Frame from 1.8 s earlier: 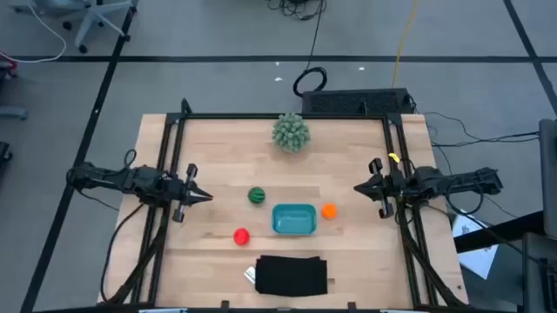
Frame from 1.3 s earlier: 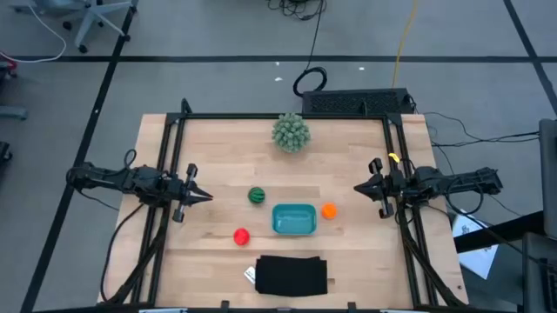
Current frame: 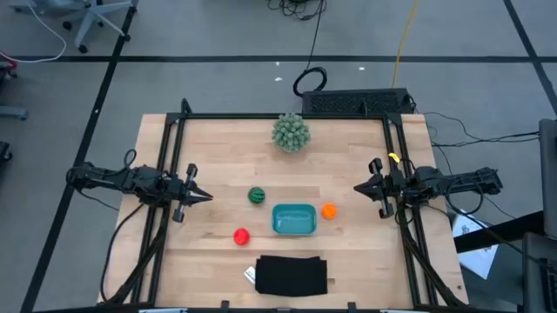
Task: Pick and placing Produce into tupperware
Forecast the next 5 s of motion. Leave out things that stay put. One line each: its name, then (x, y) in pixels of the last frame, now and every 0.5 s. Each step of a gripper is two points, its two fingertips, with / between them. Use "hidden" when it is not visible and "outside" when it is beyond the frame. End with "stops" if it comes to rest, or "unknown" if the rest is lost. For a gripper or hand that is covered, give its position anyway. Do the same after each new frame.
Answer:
robot's left gripper: (213, 198)/(213, 200) (213, 198)/(213, 200) (213, 198)/(213, 200) (213, 198)/(213, 200) (212, 196)/(212, 198) (207, 186)/(206, 188) (210, 172)/(210, 174) (212, 170)/(212, 171) (217, 164)/(217, 165) (237, 153)/(237, 153) (253, 150)/(253, 151)

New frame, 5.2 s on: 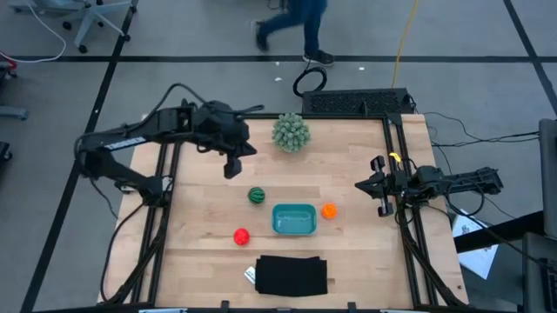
robot's left gripper: (256, 151)/(256, 152) (257, 153)/(257, 153) (253, 158)/(253, 159) (254, 159)/(254, 159) (254, 158)/(254, 167) (253, 153)/(255, 173) (249, 166)/(248, 186) (257, 176)/(257, 194) (256, 181)/(258, 199) (257, 184)/(258, 202) (255, 187)/(256, 205)

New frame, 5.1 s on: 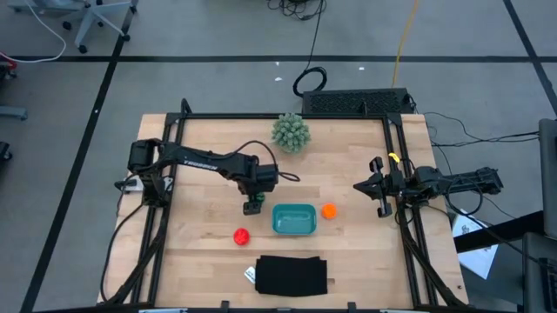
green toy watermelon: (256, 196) (256, 196) (256, 196) (255, 196) (259, 190) (260, 181) (266, 185) (275, 193) (287, 200) (296, 210) (293, 217)
robot's left gripper: (255, 188)/(256, 205) (258, 188)/(259, 205) (258, 191)/(259, 204) (257, 191)/(257, 205) (262, 183)/(261, 198) (263, 171)/(263, 187) (266, 175)/(267, 191) (276, 183)/(276, 199) (291, 186)/(291, 203) (298, 201)/(296, 218) (292, 207)/(290, 223)

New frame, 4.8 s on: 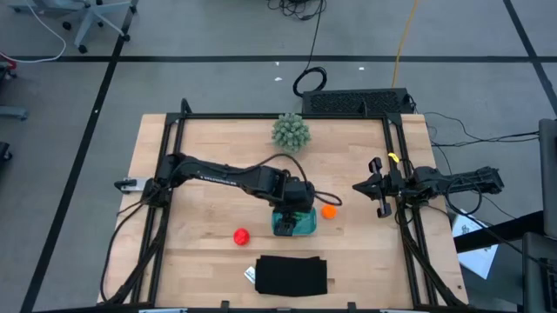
robot's left gripper: (297, 205)/(294, 222) (290, 207)/(289, 223) (294, 211)/(291, 228) (297, 214)/(294, 230) (294, 213)/(292, 230) (292, 214)/(290, 230) (291, 215)/(289, 232) (290, 217)/(288, 233) (292, 216)/(290, 234) (290, 211)/(286, 230) (281, 198)/(280, 203)

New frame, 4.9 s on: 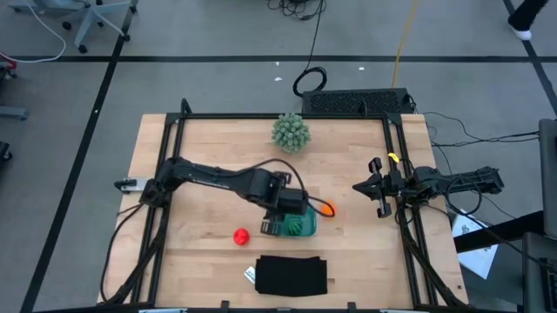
robot's left gripper: (284, 201)/(282, 210) (271, 178)/(270, 179) (242, 144)/(242, 144) (236, 152)/(236, 152) (233, 167)/(233, 167) (218, 165)/(218, 165) (220, 172)/(220, 172) (222, 176)/(222, 176) stops
robot's right gripper: (354, 187)/(354, 187) (354, 187)/(354, 187) (353, 187)/(353, 187) (353, 187)/(353, 187) (353, 187)/(353, 187) (353, 187)/(353, 187) (352, 188)/(352, 188) (348, 190)/(348, 190) (348, 188)/(348, 188) (342, 174)/(342, 174) (330, 162)/(330, 162)

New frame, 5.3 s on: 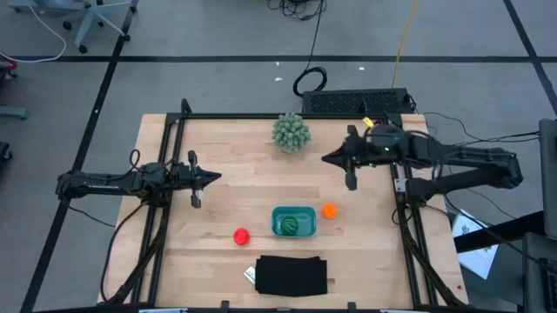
robot's right gripper: (323, 158)/(323, 158) (322, 164)/(322, 164) (326, 177)/(326, 177) (333, 186)/(333, 184) (329, 193)/(329, 176) (324, 207)/(322, 189) (327, 214)/(325, 196) (329, 219)/(329, 201) stops

